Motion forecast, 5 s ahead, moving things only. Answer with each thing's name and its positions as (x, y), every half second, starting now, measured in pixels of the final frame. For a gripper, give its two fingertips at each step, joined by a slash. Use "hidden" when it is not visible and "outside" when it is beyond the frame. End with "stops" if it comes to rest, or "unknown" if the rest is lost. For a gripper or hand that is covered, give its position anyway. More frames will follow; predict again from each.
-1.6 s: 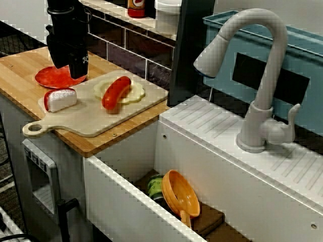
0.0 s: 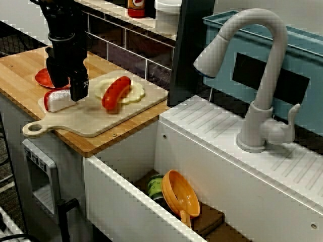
white wedge with red rind: (61, 100) (61, 100) (61, 100) (60, 95) (66, 77) (66, 62) (67, 55) (65, 60) (67, 68) (67, 72) (67, 72)
black robot gripper: (60, 87)/(78, 99) (55, 89)/(73, 102) (50, 91)/(68, 104) (53, 89)/(66, 99) (57, 70)/(72, 80) (58, 55)/(73, 64) (59, 49)/(74, 59) (57, 54)/(71, 63) (54, 58)/(71, 67) (54, 59)/(72, 69) (55, 61)/(73, 70)

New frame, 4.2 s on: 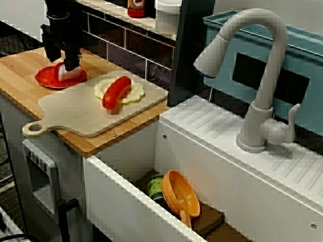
black robot gripper: (53, 60)/(71, 69) (54, 59)/(72, 69) (56, 64)/(74, 72) (62, 63)/(80, 72) (67, 62)/(88, 71) (77, 62)/(98, 72) (90, 66)/(113, 74) (96, 72)/(121, 79) (94, 88)/(120, 96) (99, 87)/(120, 94) (102, 81)/(115, 85)

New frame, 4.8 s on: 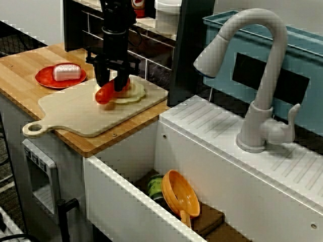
red sausage: (113, 89) (116, 90) (116, 90) (117, 91) (116, 90) (115, 90) (116, 91) (112, 89) (105, 80) (90, 72) (76, 69)
black robot gripper: (103, 85)/(119, 91) (102, 75)/(110, 78) (95, 68)/(107, 70) (94, 69)/(115, 73) (96, 77)/(120, 81) (99, 83)/(122, 88) (102, 86)/(127, 91) (103, 86)/(123, 92) (99, 79)/(116, 85) (83, 69)/(100, 76) (69, 66)/(86, 73)

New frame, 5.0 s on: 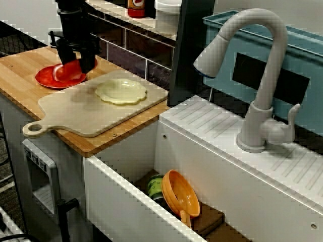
red sausage: (76, 69) (75, 78) (75, 87) (81, 97) (79, 94) (70, 88) (68, 87) (70, 92) (73, 97) stops
black robot gripper: (69, 66)/(86, 73) (69, 75)/(86, 82) (69, 85)/(86, 91) (74, 94)/(92, 101) (74, 93)/(90, 99) (63, 86)/(80, 93) (61, 85)/(78, 91) (62, 87)/(83, 94) (63, 86)/(86, 93) (63, 71)/(85, 77) (64, 64)/(82, 71)

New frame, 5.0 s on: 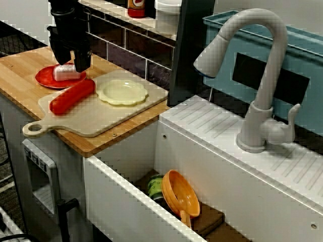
white wedge with red rind: (67, 72) (67, 72) (67, 72) (67, 72) (67, 72) (67, 72) (68, 63) (69, 52) (73, 52) (80, 58) (89, 63)
black robot gripper: (64, 64)/(82, 71) (67, 57)/(78, 67) (69, 49)/(73, 59) (65, 54)/(68, 66) (64, 62)/(69, 73) (64, 67)/(69, 77) (66, 58)/(70, 67) (68, 48)/(71, 56) (71, 48)/(75, 56) (77, 54)/(81, 62) (86, 58)/(90, 67)

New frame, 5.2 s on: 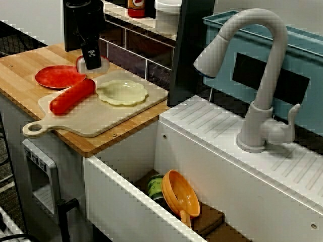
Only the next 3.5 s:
white wedge with red rind: (93, 64) (102, 72) (114, 80) (122, 86) stops
black robot gripper: (89, 59)/(94, 69) (98, 68)/(103, 78) (110, 76)/(116, 86) (115, 79)/(123, 91) (102, 74)/(112, 86) (88, 69)/(98, 80) (79, 62)/(93, 72) (65, 56)/(82, 66)

